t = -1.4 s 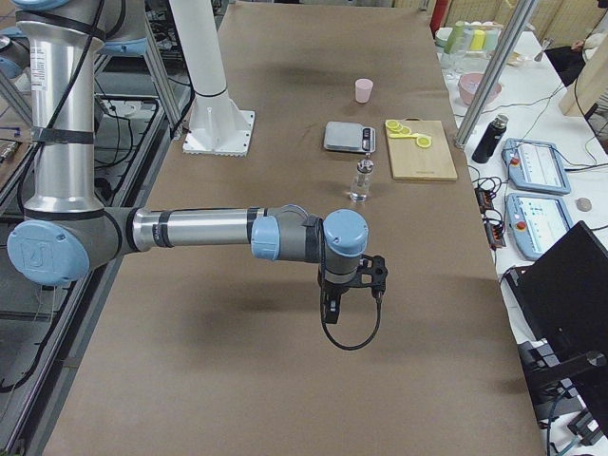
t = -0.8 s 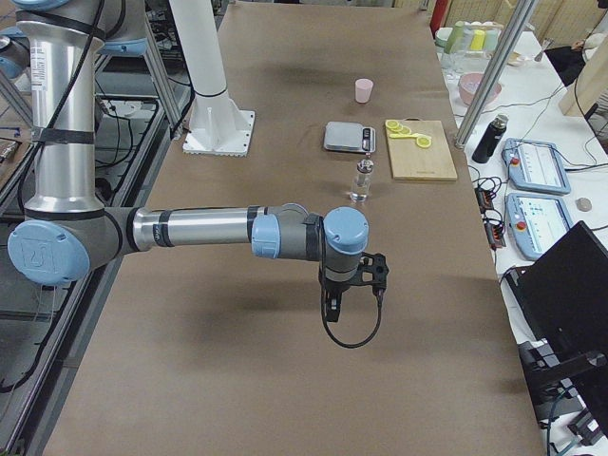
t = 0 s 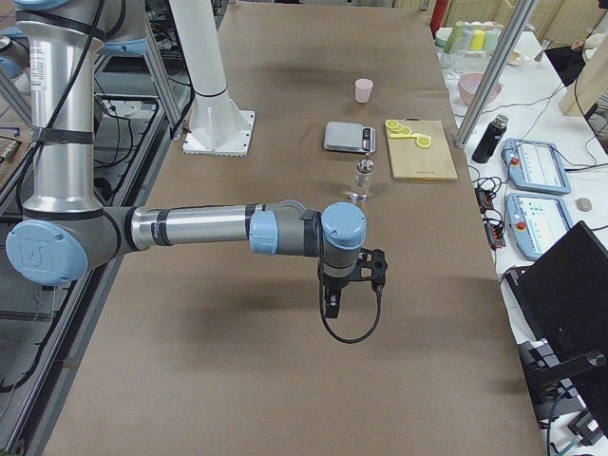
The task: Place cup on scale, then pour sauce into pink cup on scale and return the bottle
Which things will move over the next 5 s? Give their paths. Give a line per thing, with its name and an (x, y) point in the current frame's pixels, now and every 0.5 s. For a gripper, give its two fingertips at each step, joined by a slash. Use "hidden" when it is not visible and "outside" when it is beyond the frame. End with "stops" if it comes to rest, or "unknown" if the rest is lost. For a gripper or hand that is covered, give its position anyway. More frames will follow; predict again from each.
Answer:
robot's left gripper: outside/(347, 5) outside/(348, 4) outside/(349, 4) outside/(349, 3) outside/(350, 2) outside/(349, 2) outside/(352, 2) (355, 16)/(356, 24) (357, 57)/(360, 66) (359, 73)/(362, 82) (361, 77)/(364, 86)
robot's right gripper: (332, 278)/(331, 311) (332, 277)/(331, 310) (331, 277)/(330, 311) (332, 276)/(331, 309) (333, 267)/(333, 300) (334, 262)/(334, 296) (338, 262)/(338, 295) (336, 260)/(338, 293) (342, 252)/(345, 285) (348, 242)/(351, 274) (349, 240)/(352, 272)

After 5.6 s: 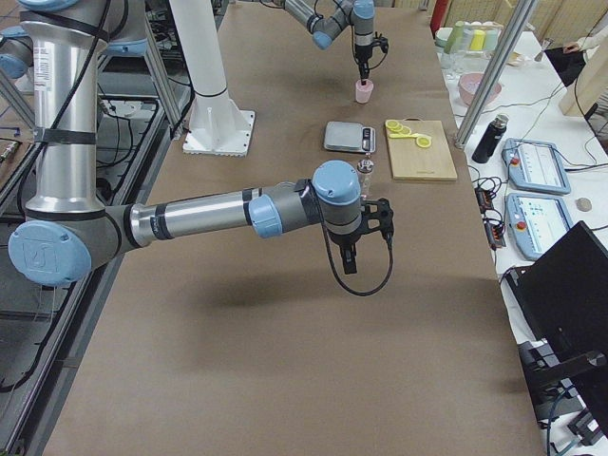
pink cup: (364, 90) (369, 86) (374, 82) (363, 104) (352, 119) (348, 122) stops
robot's left gripper: (361, 85)/(362, 87) (367, 76)/(368, 76) (370, 77)/(370, 77) (357, 103)/(358, 103) (347, 114)/(347, 115) (344, 117)/(344, 117) (344, 115)/(346, 117) (351, 80)/(360, 91) (358, 62)/(366, 72) stops
robot's right gripper: (347, 235)/(351, 267) (350, 228)/(354, 260) (353, 198)/(356, 227) (355, 169)/(362, 194) (357, 165)/(364, 190) (356, 165)/(363, 190) (355, 164)/(363, 188) (350, 150)/(358, 172) (337, 145)/(346, 164) (335, 160)/(344, 177) (339, 169)/(350, 185)

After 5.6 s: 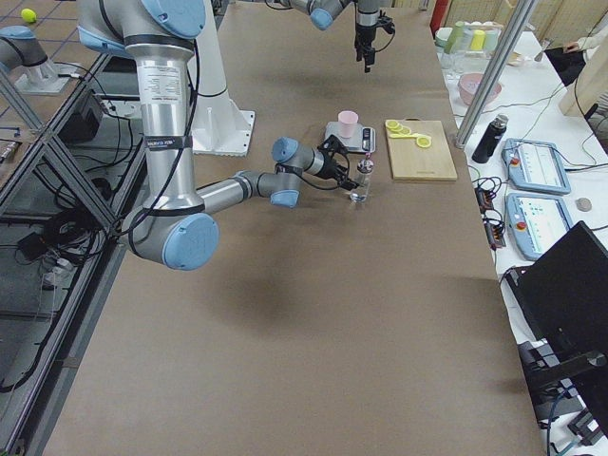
clear glass sauce bottle: (361, 180) (361, 180) (361, 180) (361, 180) (361, 180) (362, 173) (365, 159) (368, 145) (366, 140) (362, 138) (358, 136)
robot's left gripper: (358, 64)/(365, 74) (358, 65)/(366, 75) (359, 65)/(366, 76) (359, 66)/(367, 77) (359, 66)/(367, 77) (359, 67)/(367, 77) (362, 64)/(370, 74) (369, 52)/(375, 63) (370, 46)/(375, 57) stops
robot's right gripper: (346, 171)/(357, 186) (352, 173)/(363, 186) (358, 176)/(368, 189) (360, 175)/(370, 188) (362, 173)/(371, 186) (367, 172)/(375, 182) (376, 154)/(385, 162) (370, 142)/(380, 143) (362, 145)/(371, 138) (354, 139)/(362, 128) (357, 137)/(364, 124)

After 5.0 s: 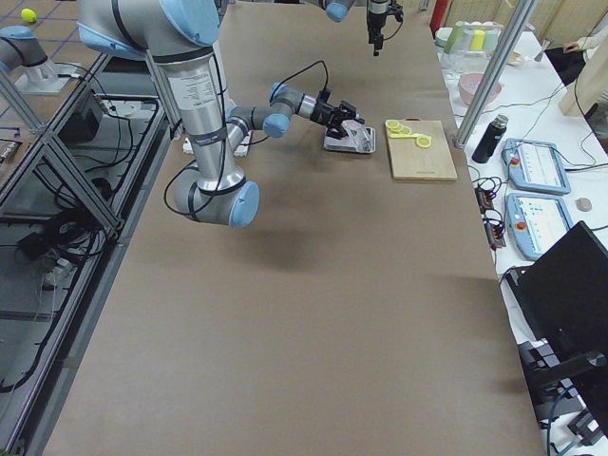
clear glass sauce bottle: (358, 136) (364, 135) (366, 134) (365, 133) (365, 132) (364, 133) (364, 136) (365, 144) (366, 154) (367, 169) (368, 181)
robot's right gripper: (357, 137)/(364, 124) (365, 136)/(373, 123) (366, 142)/(374, 129) (365, 140)/(372, 126) (366, 139)/(372, 124) (367, 138)/(374, 125) (365, 140)/(372, 134) (366, 137)/(374, 139) (367, 150)/(375, 158) (369, 167)/(376, 178) (370, 176)/(377, 188)

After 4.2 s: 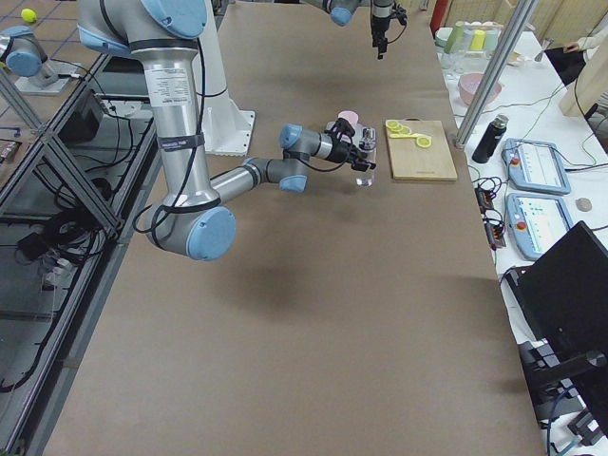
clear glass sauce bottle: (367, 158) (368, 175) (368, 184) (367, 190) stops
robot's left gripper: (373, 49)/(378, 61) (373, 50)/(378, 61) (373, 50)/(378, 61) (373, 50)/(378, 61) (373, 50)/(378, 61) (373, 50)/(378, 61) (373, 50)/(378, 61) (372, 50)/(377, 61) (373, 50)/(377, 61) (376, 42)/(380, 53) outside/(382, 10)
robot's right gripper: (368, 156)/(375, 166) (370, 171)/(376, 182) (370, 179)/(377, 191) (370, 186)/(377, 198) (370, 183)/(377, 199) (367, 184)/(375, 203) (356, 185)/(364, 204) (342, 181)/(350, 202) (340, 185)/(347, 209) (349, 219)/(354, 247) (343, 275)/(347, 307)

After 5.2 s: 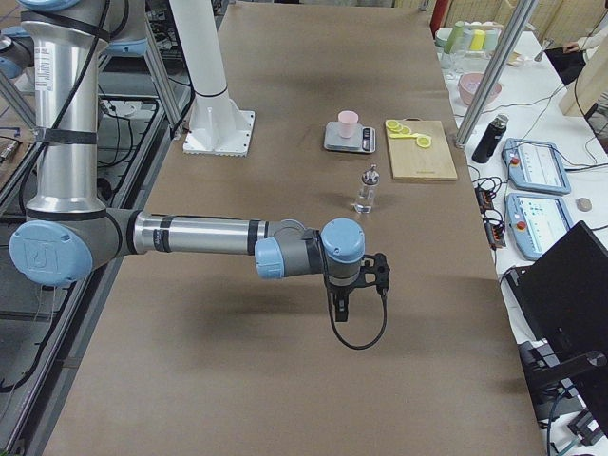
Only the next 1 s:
robot's left gripper: outside outside outside/(348, 3)

